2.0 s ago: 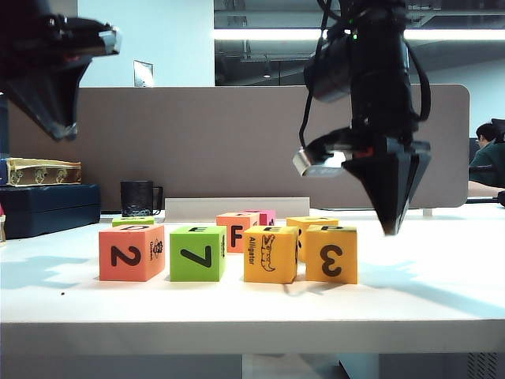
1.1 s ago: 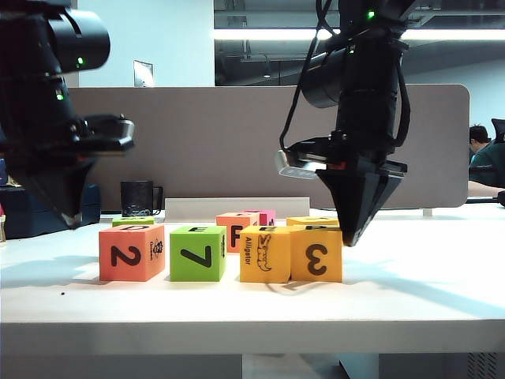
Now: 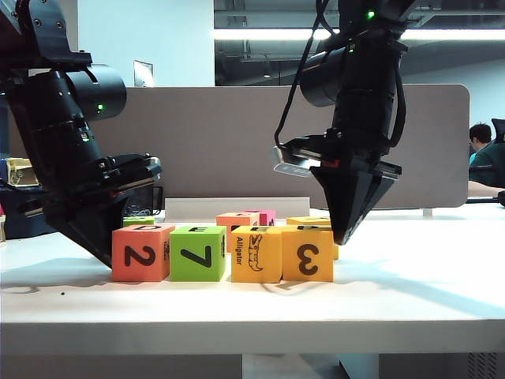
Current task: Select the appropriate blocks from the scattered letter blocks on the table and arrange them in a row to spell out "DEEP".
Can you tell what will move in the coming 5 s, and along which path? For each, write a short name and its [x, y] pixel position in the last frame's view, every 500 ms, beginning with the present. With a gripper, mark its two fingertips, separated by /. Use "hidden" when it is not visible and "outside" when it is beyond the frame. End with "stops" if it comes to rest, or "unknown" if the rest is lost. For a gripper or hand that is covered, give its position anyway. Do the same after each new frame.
red-orange D block with a 2: [144, 253] [159, 253] stops
robot's left gripper: [118, 267]/[119, 267] [136, 261]/[137, 261] [134, 262]/[135, 261] [121, 266]/[134, 263] [90, 270]/[103, 270] [119, 179]/[129, 177] [122, 80]/[131, 77] [109, 59]/[118, 54] stops
robot's right gripper: [342, 246]/[343, 246] [335, 245]/[335, 245] [334, 245]/[335, 245] [334, 245]/[335, 245] [356, 246]/[357, 246] [334, 182]/[335, 182] [293, 79]/[293, 80] [289, 45]/[290, 46] [288, 45]/[289, 46] [288, 45]/[289, 46] [284, 45]/[284, 45]

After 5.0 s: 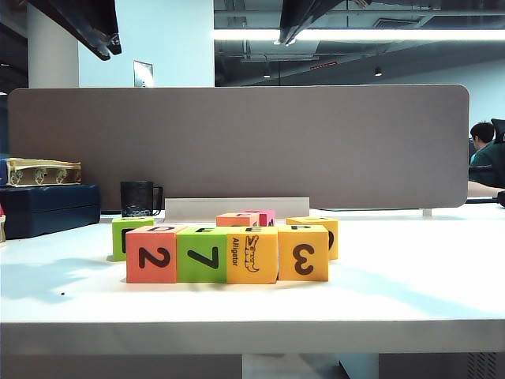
robot's left gripper: [110, 58]/[119, 54] [110, 58]/[119, 54] [110, 58]/[120, 53] [115, 57]/[124, 52] [125, 53]/[134, 49] [127, 52]/[136, 48] [127, 52]/[136, 48] [125, 52]/[134, 48] [50, 13]/[60, 13] outside outside
robot's right gripper: [283, 44]/[284, 44] outside outside outside outside outside stops

